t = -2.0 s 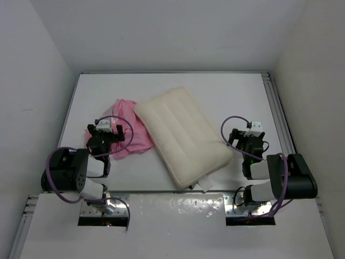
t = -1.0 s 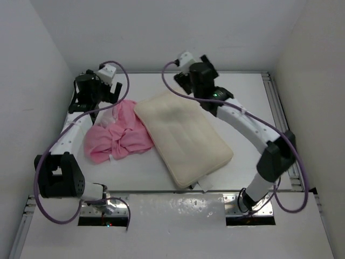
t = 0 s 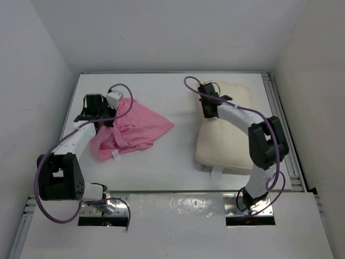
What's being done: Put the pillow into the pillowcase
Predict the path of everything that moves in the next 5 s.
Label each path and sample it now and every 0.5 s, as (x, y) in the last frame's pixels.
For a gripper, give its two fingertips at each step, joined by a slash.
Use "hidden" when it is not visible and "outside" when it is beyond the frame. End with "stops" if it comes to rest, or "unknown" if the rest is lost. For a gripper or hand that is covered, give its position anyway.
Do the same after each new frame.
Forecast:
pink pillowcase: (129, 129) (129, 101) (141, 110) (163, 113) (165, 115) (173, 65) (152, 66) (124, 76) (108, 93) (140, 114) (144, 116)
robot's left gripper: (113, 119)/(114, 119) (113, 65)/(114, 66) (138, 75)/(139, 76) (135, 94)/(148, 108) (156, 124)/(157, 126) (134, 58)/(135, 58) (114, 51)/(115, 52) (89, 30)/(90, 30) (104, 19)/(105, 20) (187, 88)/(190, 107) (154, 85)/(162, 102)
robot's right gripper: (209, 115)/(209, 115) (173, 104)/(189, 95) (137, 95)/(149, 87) (185, 90)/(186, 91) (185, 96)/(185, 97) (197, 40)/(198, 40) (176, 55)/(176, 55) (153, 67)/(153, 67) (131, 111)/(134, 106) (195, 99)/(208, 99) (196, 97)/(212, 101)

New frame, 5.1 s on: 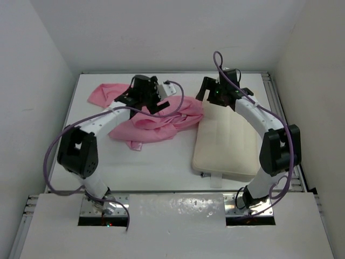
cream pillow: (227, 132) (227, 132) (227, 132) (227, 132) (226, 132) (217, 135) (188, 145) (187, 146) (188, 149) (193, 147) (205, 147)
pink pillowcase: (144, 116) (144, 116) (144, 116) (145, 115) (145, 113) (137, 113) (121, 116) (120, 117) (119, 120) (122, 114) (130, 119)
robot's left gripper: (153, 89)/(160, 106) (147, 102)/(154, 116) (147, 104)/(151, 119) (147, 111)/(147, 112) (122, 74)/(123, 74) (126, 76)/(127, 76) (131, 79)/(131, 79) (133, 86)/(133, 86) (133, 87)/(133, 87) (164, 73)/(164, 74) (167, 93)/(167, 93)
robot's right gripper: (197, 97)/(213, 101) (209, 117)/(227, 121) (210, 118)/(228, 121) (205, 122)/(224, 124) (199, 117)/(214, 117) (205, 114)/(205, 114) (188, 133)/(201, 124) (166, 98)/(179, 98) (169, 116)/(169, 116) (172, 110)/(173, 110) (185, 110)/(185, 109)

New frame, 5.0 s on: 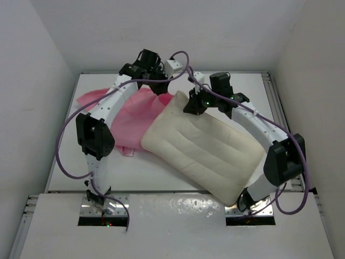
cream pillow: (203, 148) (217, 145) (220, 145) (220, 145) (220, 145) (221, 143) (216, 140) (210, 139) (202, 140) (201, 140) (200, 142)
robot's left gripper: (167, 92)/(168, 92) (126, 119)/(127, 120) (137, 99)/(145, 108) (136, 121)/(139, 123) (134, 121)/(140, 123) (139, 106)/(139, 106) (160, 93)/(161, 94) (166, 90)/(167, 91) (173, 88)/(173, 89) (177, 78)/(177, 79) (181, 85)/(182, 85)
robot's right gripper: (185, 110)/(185, 109) (212, 103)/(213, 103) (209, 104)/(210, 104) (209, 104)/(210, 104) (208, 105)/(209, 105) (209, 103)/(210, 103) (201, 90)/(202, 89) (202, 90)/(203, 90) (180, 100)/(180, 99) (175, 103)/(176, 102) (179, 100)/(179, 99)

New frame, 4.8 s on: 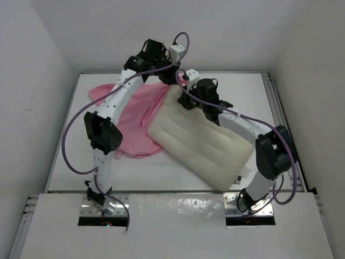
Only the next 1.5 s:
cream pillow: (200, 139) (201, 148) (203, 151) (204, 151)
pink pillowcase: (135, 117) (134, 123) stops
robot's left gripper: (180, 82)/(181, 83) (181, 92)/(187, 98) (173, 94)/(179, 100) (167, 108)/(171, 112)
robot's right gripper: (179, 100)/(180, 100) (180, 109)/(188, 109) (188, 109)/(200, 111) (189, 112)/(203, 114)

